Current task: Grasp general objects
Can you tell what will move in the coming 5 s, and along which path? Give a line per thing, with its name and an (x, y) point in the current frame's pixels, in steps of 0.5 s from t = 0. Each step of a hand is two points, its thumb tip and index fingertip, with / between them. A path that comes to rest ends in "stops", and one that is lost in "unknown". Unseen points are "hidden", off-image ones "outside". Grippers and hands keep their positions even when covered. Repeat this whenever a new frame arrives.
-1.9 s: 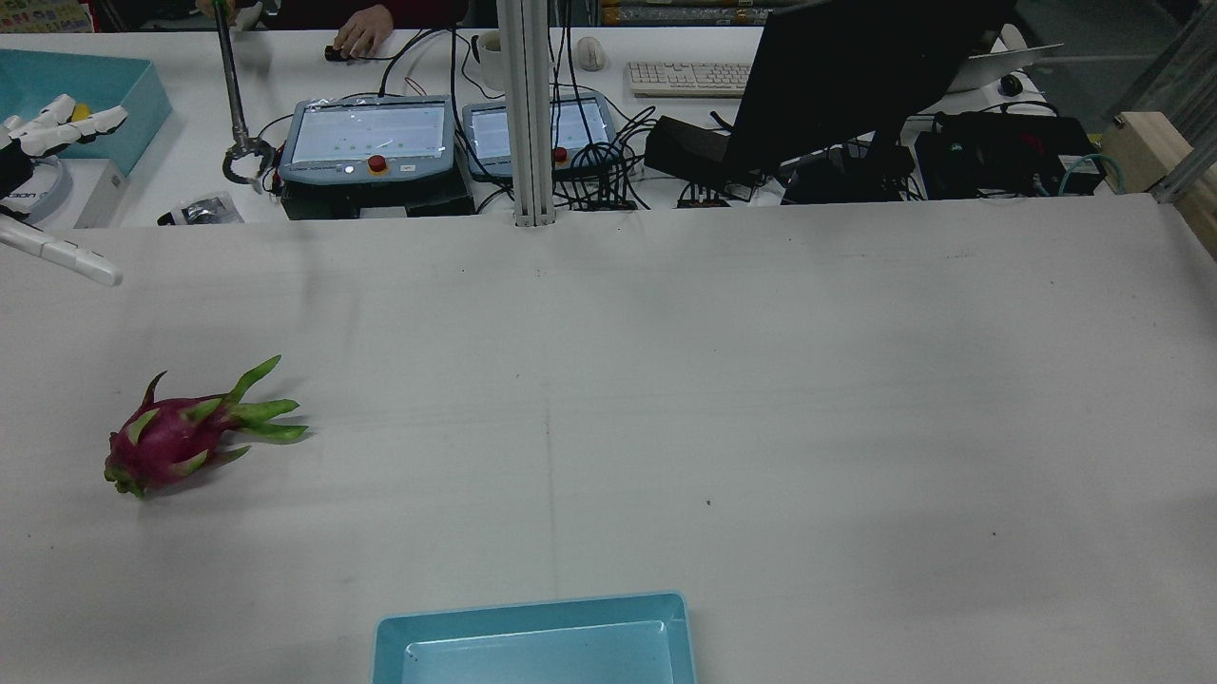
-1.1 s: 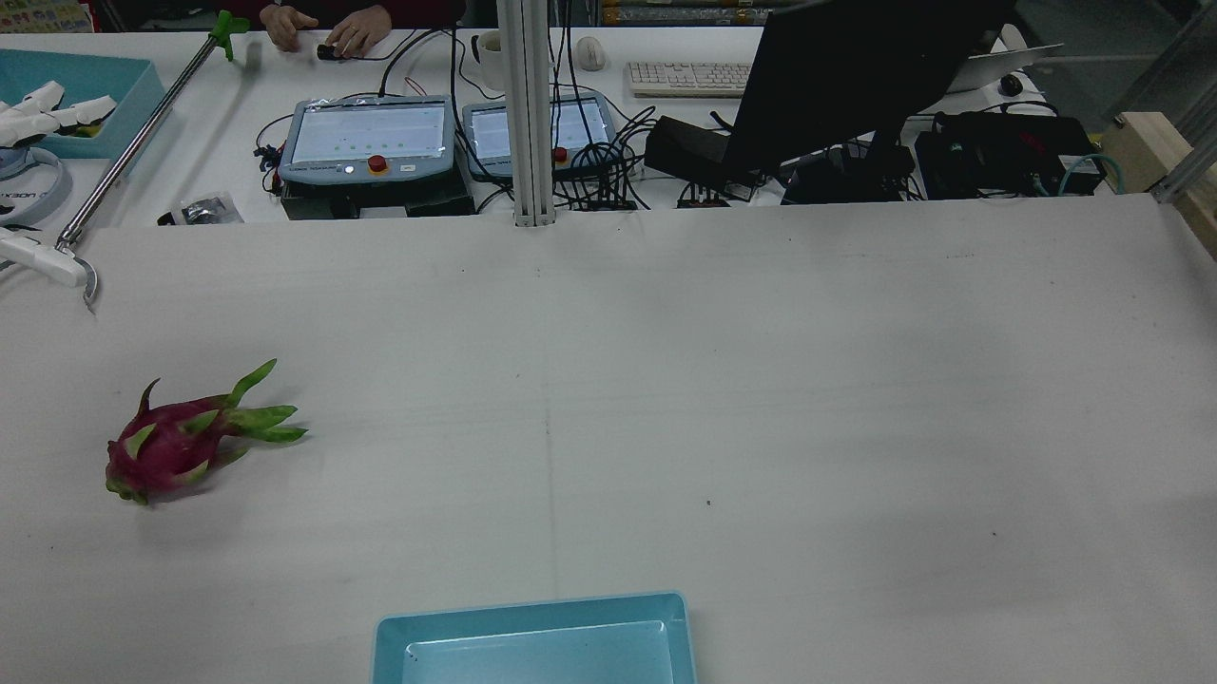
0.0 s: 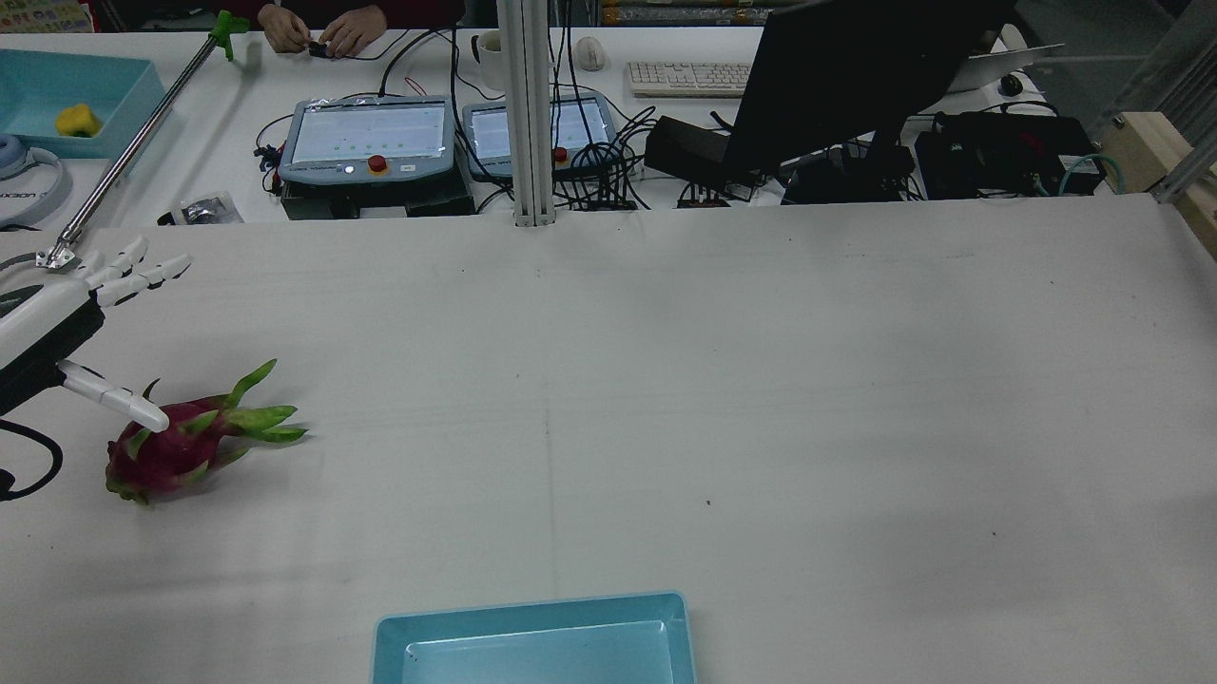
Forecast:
white five-fingered robot hand: (165, 424)/(188, 260) (221, 426)/(213, 274) (244, 438)/(221, 294) (246, 457)/(219, 320) (246, 472)/(216, 341) (242, 478)/(210, 348) (244, 476)/(207, 350) (245, 477)/(203, 355) (243, 485)/(198, 368) (242, 494)/(192, 381) (237, 489)/(189, 393)

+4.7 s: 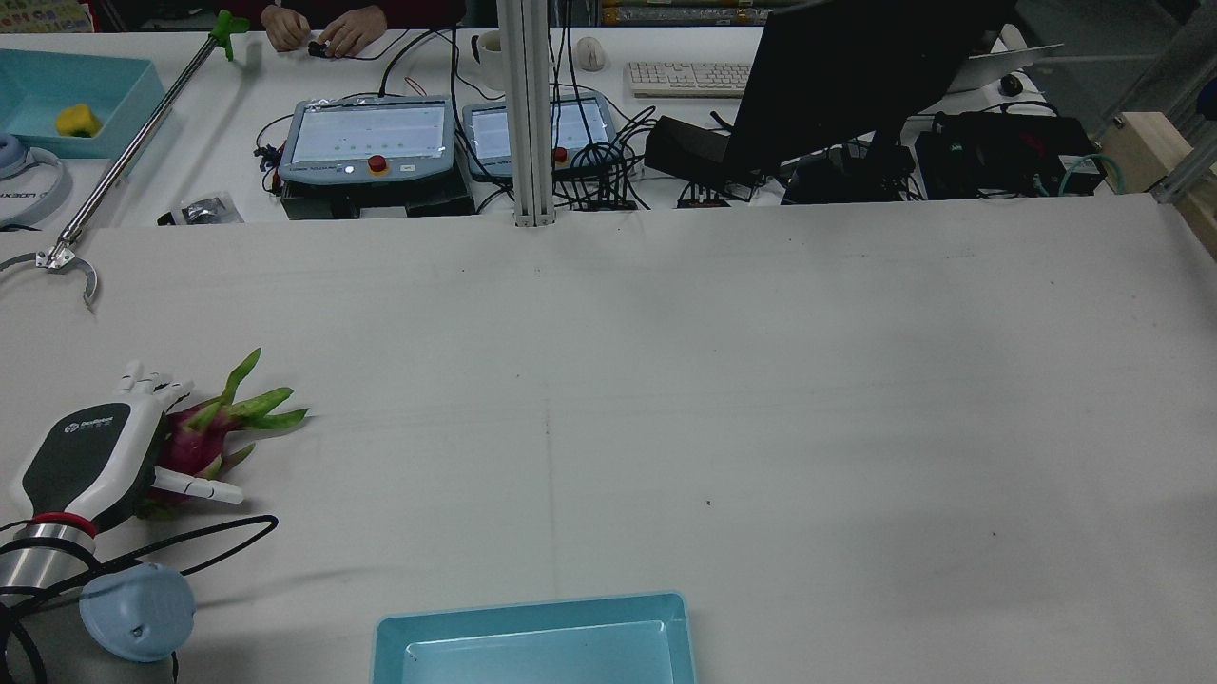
pink dragon fruit: (192, 443) (190, 446) (187, 450) (184, 454) (223, 411) (314, 380) (398, 376) (477, 377) (557, 391) (637, 422) (673, 461)
white five-fingered robot hand: (241, 498)/(190, 386) (233, 483)/(189, 398) (225, 467)/(188, 411) (217, 452)/(186, 424) (256, 400)/(221, 370) (331, 353)/(301, 333) (416, 343)/(393, 326) (502, 342)/(485, 325) (587, 360)/(577, 337) (671, 405)/(669, 369) (632, 517)/(720, 403)

